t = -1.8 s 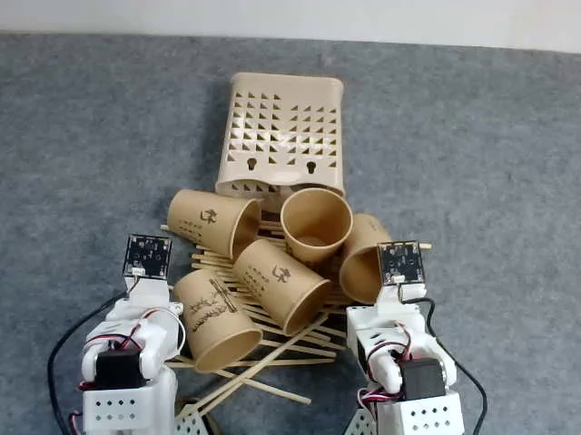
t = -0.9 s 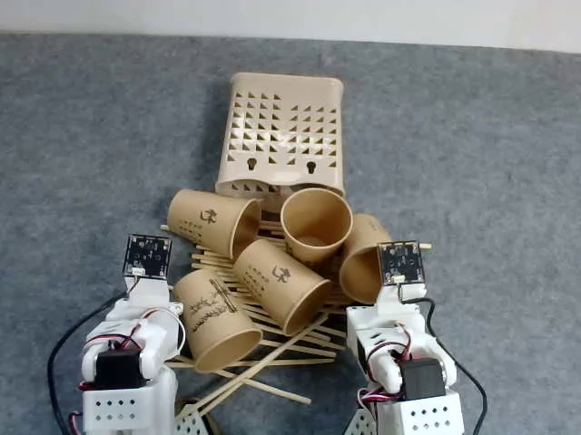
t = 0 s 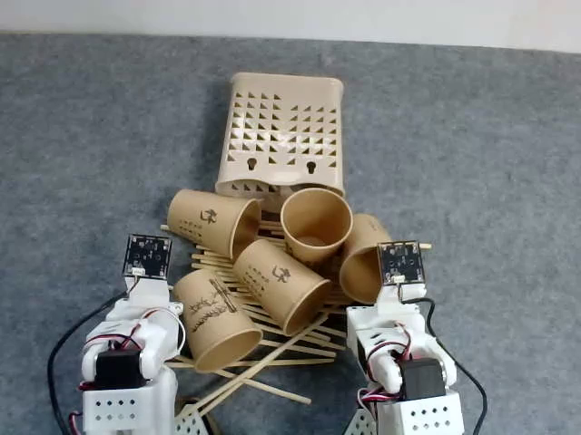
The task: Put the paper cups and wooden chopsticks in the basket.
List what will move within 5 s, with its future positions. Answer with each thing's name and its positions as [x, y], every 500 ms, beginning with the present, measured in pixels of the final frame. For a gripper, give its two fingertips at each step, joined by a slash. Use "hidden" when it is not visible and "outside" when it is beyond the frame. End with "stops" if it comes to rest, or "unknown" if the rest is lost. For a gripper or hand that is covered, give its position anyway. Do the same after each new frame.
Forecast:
brown paper cup: [217, 321] [222, 319] [227, 318] [229, 320] [230, 321] [230, 321] [230, 321] [227, 324] [214, 336] stops
brown paper cup: [282, 286] [282, 286] [282, 286] [282, 287] [281, 288] [281, 288] [281, 288] [281, 298] [280, 341] stops
brown paper cup: [316, 227] [316, 227] [316, 227] [313, 227] [312, 228] [312, 229] [312, 229] [314, 237] [324, 268] [322, 247] [329, 247]
brown paper cup: [369, 258] [372, 258] [375, 258] [376, 243] [378, 237] [380, 241] hidden [381, 251] [391, 283] [414, 283] [423, 283]
wooden chopstick: [252, 370] [252, 370] [252, 370] [252, 370] [252, 370] [252, 370] [252, 370] [255, 375] [264, 396] stops
wooden chopstick: [227, 374] [227, 374] [227, 374] [227, 374] [227, 374] [227, 374] [227, 374] [223, 378] [202, 393] stops
left gripper: [156, 299]/[163, 300] [161, 298]/[168, 299] [166, 296]/[173, 298] stops
right gripper: [378, 295]/[386, 295] [383, 294]/[391, 293] [389, 292]/[396, 292] [394, 277]/[402, 277] [394, 260]/[402, 259] [374, 232]/[383, 230] [345, 203]/[358, 199] [330, 194]/[348, 189] [315, 201]/[342, 192] [317, 189]/[352, 179] [320, 183]/[350, 174]

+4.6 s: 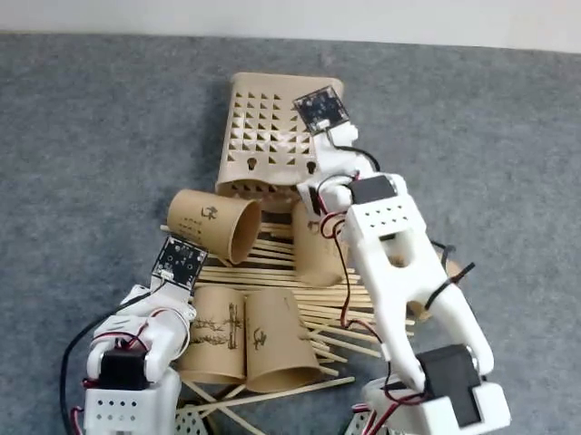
beige plastic basket: [281, 141] [277, 136] [272, 131] [277, 138] [284, 156] [291, 174] [309, 175] [326, 166] [329, 160] stops
brown paper cup: [321, 242] [331, 248] [340, 254] [346, 256] [347, 257] [347, 258] [350, 262] stops
brown paper cup: [418, 283] [425, 283] [431, 284] [432, 283] [430, 281] [428, 280] stops
right gripper: [318, 187]/[354, 176] [321, 182]/[350, 174] [324, 178]/[345, 172] [335, 177]/[348, 174] [348, 178]/[359, 176] [361, 179]/[371, 178] [381, 174]/[390, 174] [400, 167]/[413, 169] [410, 165]/[434, 168] [429, 198]/[461, 203] [447, 265]/[481, 274]

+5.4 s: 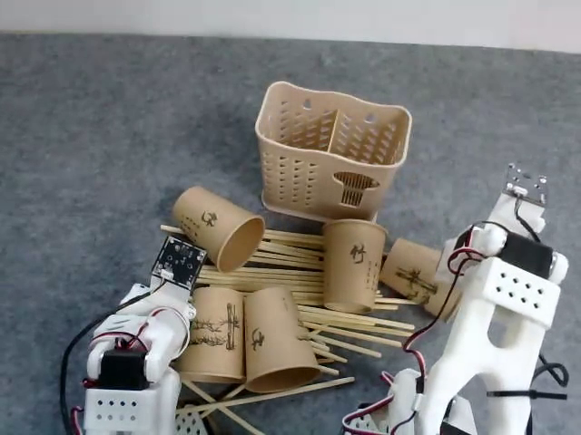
brown paper cup: [352, 266] [355, 264] [340, 261] [333, 260] [353, 262] [374, 265] [399, 270] [409, 272] stops
brown paper cup: [425, 277] [426, 279] [413, 275] [407, 261] [429, 211] [441, 164] [415, 133] [407, 111] [393, 106] [382, 105] [383, 108]
right gripper: [448, 283]/[479, 293] [441, 290]/[465, 299] [438, 289]/[453, 294] [439, 280]/[447, 282] [456, 241]/[464, 242] [467, 201]/[475, 201] [450, 158]/[457, 156] [434, 128]/[442, 123] [409, 118]/[416, 112] [394, 114]/[400, 108] [397, 112]/[402, 105]

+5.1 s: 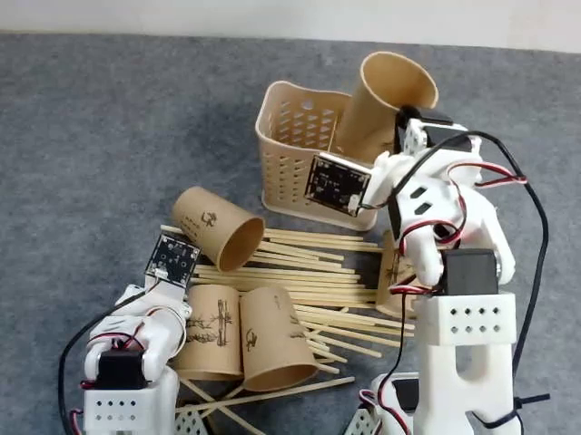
brown paper cup: [409, 272] [409, 272] [409, 272] [409, 272] [409, 272] [409, 272] [408, 273] [418, 274] [440, 276] [459, 292] [465, 304]
brown paper cup: [384, 110] [365, 148] stops
right gripper: [399, 112]/[404, 106] [400, 113]/[418, 81] [413, 156]/[441, 131] [449, 243]/[486, 241] [448, 251]/[483, 260] [443, 243]/[477, 254] [438, 249]/[472, 258] [448, 228]/[484, 237] [441, 234]/[476, 242] [461, 257]/[494, 268] [472, 271]/[505, 282]

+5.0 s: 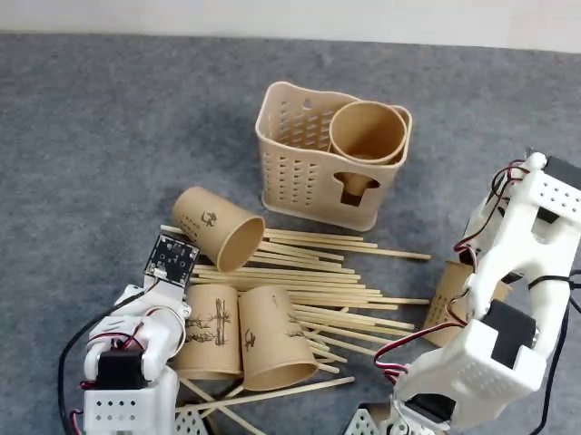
brown paper cup: [465, 304] [461, 302] [463, 302] [467, 296] [473, 283] [473, 255] [445, 171] [418, 87] [391, 94] [374, 127] [367, 141]
right gripper: [472, 271]/[505, 282] [461, 264]/[495, 274] [451, 264]/[474, 270] [449, 259]/[463, 261] [458, 244]/[469, 247] [459, 218]/[467, 220] [423, 148]/[433, 149] [388, 79]/[399, 77] [349, 93]/[359, 87] [343, 108]/[366, 96] [340, 172]/[367, 159]

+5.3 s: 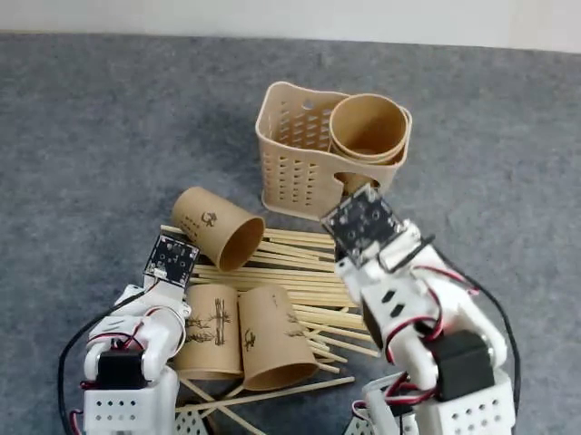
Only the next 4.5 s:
brown paper cup: [219, 228] [219, 228] [219, 228] [219, 228] [219, 228] [219, 228] [214, 215] [209, 199] [174, 173] [181, 129]
left gripper: [164, 296]/[172, 298] [164, 296]/[172, 298] [170, 285]/[186, 291] [177, 272]/[205, 281] [185, 258]/[223, 272] [197, 245]/[235, 255] [191, 233]/[215, 239] [180, 221]/[187, 224] [139, 188]/[146, 190] [131, 146]/[139, 146]
right gripper: [340, 234]/[360, 223] [355, 242]/[368, 239] [366, 240]/[376, 239] [374, 239]/[383, 238] [382, 239]/[391, 238] [384, 238]/[392, 237] [384, 238]/[392, 237] [384, 238]/[392, 237] [388, 238]/[396, 237] [389, 238]/[398, 237]

